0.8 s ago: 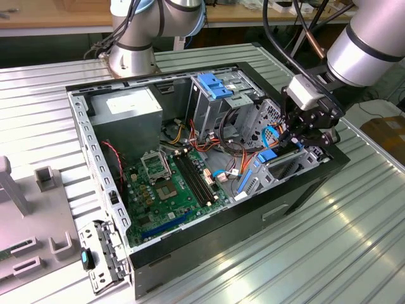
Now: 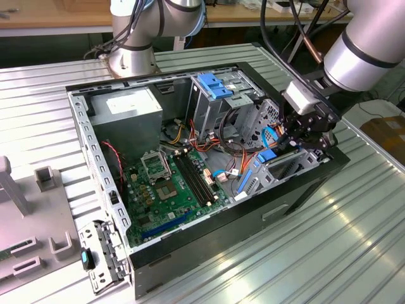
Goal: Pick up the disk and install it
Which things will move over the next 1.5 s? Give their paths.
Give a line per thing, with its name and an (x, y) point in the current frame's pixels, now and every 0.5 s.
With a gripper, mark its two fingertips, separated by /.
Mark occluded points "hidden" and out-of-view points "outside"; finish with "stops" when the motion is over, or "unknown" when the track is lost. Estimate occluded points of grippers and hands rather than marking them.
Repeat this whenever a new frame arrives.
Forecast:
gripper: (284, 143)/(286, 146) (283, 143)/(286, 146) (286, 133)/(291, 139) (289, 135)/(289, 135)

